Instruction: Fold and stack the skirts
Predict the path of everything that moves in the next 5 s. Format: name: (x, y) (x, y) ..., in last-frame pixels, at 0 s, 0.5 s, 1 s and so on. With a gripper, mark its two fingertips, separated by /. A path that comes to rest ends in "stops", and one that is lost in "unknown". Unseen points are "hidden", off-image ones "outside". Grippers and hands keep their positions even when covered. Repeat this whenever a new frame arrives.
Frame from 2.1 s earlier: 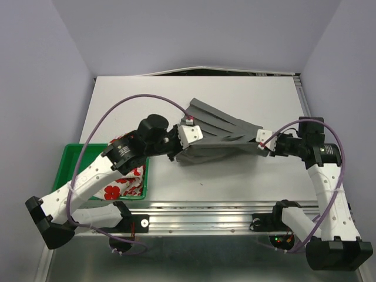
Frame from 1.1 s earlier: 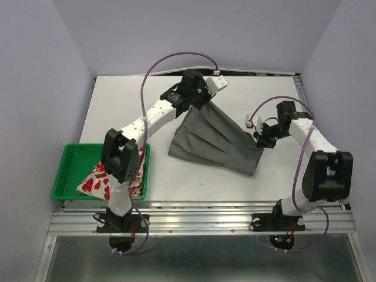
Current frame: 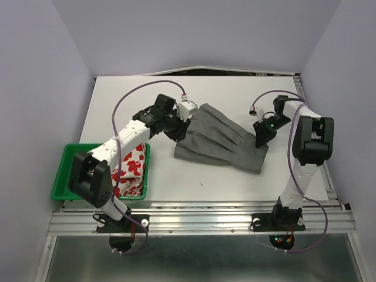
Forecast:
grey pleated skirt: (220, 140) (220, 146) (221, 138) (216, 137) (210, 135) (207, 135) (207, 135) (207, 135) (208, 146) (211, 157) (214, 157)
robot's left gripper: (181, 134)/(185, 138) (192, 140)/(194, 142) (178, 101)/(185, 107) (213, 128)/(218, 139) (227, 155)/(230, 170) (215, 177)/(216, 192) (210, 182)/(210, 186) (210, 184)/(210, 184) (218, 176)/(218, 176) (212, 160)/(212, 160) (213, 176)/(213, 176)
robot's right gripper: (257, 148)/(259, 146) (255, 164)/(258, 162) (251, 155)/(258, 152) (254, 137)/(260, 136) (245, 160)/(247, 160) (227, 161)/(232, 166) (238, 146)/(244, 146) (226, 123)/(230, 123) (212, 147)/(215, 146) (215, 163)/(217, 162) (204, 127)/(210, 122)

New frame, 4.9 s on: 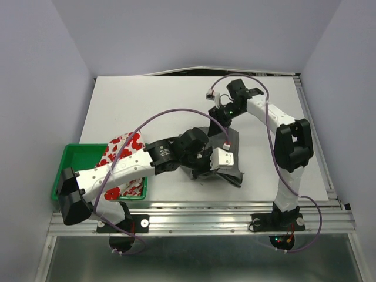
grey pleated skirt: (214, 156) (214, 162) (205, 165) (204, 163) (204, 163) (204, 163) (204, 163) (204, 163) (205, 163) (242, 133) (253, 120)
robot's left gripper: (214, 173)/(214, 173) (212, 180)/(212, 180) (209, 147)/(209, 147) (204, 137)/(204, 137) (201, 140)/(201, 140) (201, 141)/(201, 141) (199, 137)/(203, 145) (170, 87)/(186, 99) (142, 90)/(161, 97) (142, 100)/(160, 107) (142, 100)/(160, 108)
robot's right gripper: (208, 136)/(212, 132) (205, 144)/(209, 140) (206, 158)/(208, 155) (206, 158)/(208, 154) (206, 150)/(208, 148) (206, 131)/(213, 126) (233, 111)/(244, 109) (210, 158)/(219, 150) (207, 171)/(217, 162) (243, 143)/(254, 135) (261, 119)/(273, 110)

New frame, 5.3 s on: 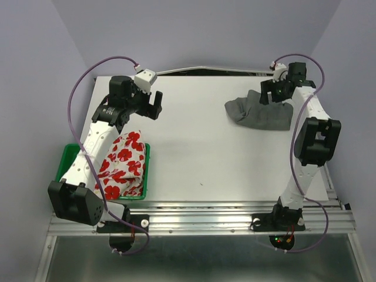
grey pleated skirt: (260, 112) (260, 111) (261, 99) (262, 96) stops
white skirt with red flowers: (118, 169) (118, 169) (118, 169) (118, 169) (119, 170) (128, 144) (164, 127) (203, 166) (208, 175) stops
robot's left gripper: (143, 100)/(161, 108) (144, 98)/(162, 106) (141, 103)/(159, 111) (119, 117)/(138, 124) (118, 163)/(129, 170) (115, 123)/(115, 123) (167, 102)/(167, 102) (199, 165)/(199, 165) (210, 153)/(213, 171) (193, 123)/(203, 136) (187, 143)/(195, 151)
robot's right gripper: (261, 102)/(275, 98) (257, 119)/(273, 122) (261, 104)/(277, 106) (263, 94)/(281, 92) (254, 117)/(270, 112) (250, 124)/(264, 119) (249, 120)/(262, 115) (248, 128)/(261, 125) (243, 145)/(252, 145) (227, 157)/(233, 158) (232, 156)/(232, 156)

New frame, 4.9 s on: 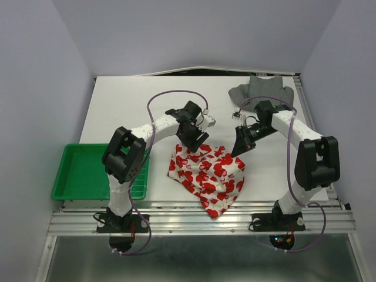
white skirt with red flowers: (208, 175) (210, 173) (212, 173) (218, 163) (227, 147) (230, 143) (224, 129) (220, 119) (219, 139) (214, 143) (208, 119)
robot's left gripper: (188, 143)/(196, 152) (179, 140)/(190, 149) (182, 146)/(185, 148) (177, 111)/(177, 111) (178, 122)/(190, 128) (187, 136)/(196, 138) (191, 131)/(191, 131) (174, 87)/(174, 87) (169, 114)/(169, 114) (177, 109)/(177, 109) (173, 88)/(173, 88)
robot's right gripper: (231, 157)/(231, 157) (235, 151)/(235, 151) (241, 151)/(241, 151) (246, 120)/(246, 120) (245, 115)/(245, 115) (247, 120)/(247, 120) (251, 114)/(251, 114) (267, 92)/(267, 92) (272, 106)/(272, 106) (251, 108)/(251, 108) (253, 84)/(255, 83)

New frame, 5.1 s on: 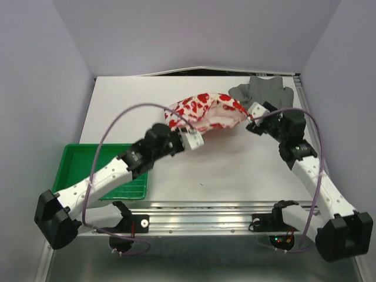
white skirt with red flowers: (207, 113) (201, 143) (201, 146) (201, 146) (200, 144) (200, 137) (201, 119) (200, 85) (197, 71) (198, 102) (203, 117)
robot's left gripper: (184, 134)/(186, 140) (189, 143)/(194, 160) (176, 156)/(180, 168) (174, 168)/(177, 181) (173, 176)/(174, 185) (170, 173)/(170, 173) (160, 120)/(160, 120) (158, 56)/(158, 56) (153, 47)/(153, 47) (171, 130)/(171, 130) (179, 144)/(179, 144)
robot's right gripper: (250, 119)/(261, 104) (251, 122)/(260, 108) (236, 156)/(240, 149) (235, 168)/(239, 161) (240, 167)/(240, 167) (248, 160)/(248, 160) (257, 104)/(257, 104) (247, 53)/(247, 53) (245, 38)/(245, 38) (246, 115)/(246, 115) (256, 129)/(256, 129)

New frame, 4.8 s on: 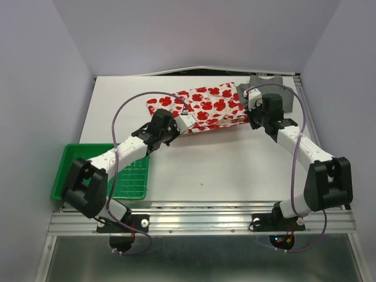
white skirt with red flowers: (201, 109) (209, 132) (209, 139) (209, 139) (209, 145) (209, 151) (213, 154) (220, 153) (222, 147) (216, 152) (201, 164)
robot's left gripper: (173, 133)/(173, 133) (187, 163)/(187, 165) (189, 154)/(192, 168) (185, 154)/(188, 160) (173, 164)/(175, 169) (172, 134)/(178, 143) (173, 149)/(179, 157) (191, 117)/(198, 126) (183, 108)/(191, 117) (174, 130)/(176, 132) (173, 120)/(179, 125)
robot's right gripper: (251, 118)/(251, 118) (257, 146)/(259, 144) (254, 144)/(258, 138) (244, 143)/(247, 141) (247, 174)/(249, 169) (237, 128)/(239, 125) (245, 145)/(247, 143) (243, 174)/(245, 170) (235, 142)/(238, 139) (237, 154)/(238, 153) (212, 169)/(215, 166)

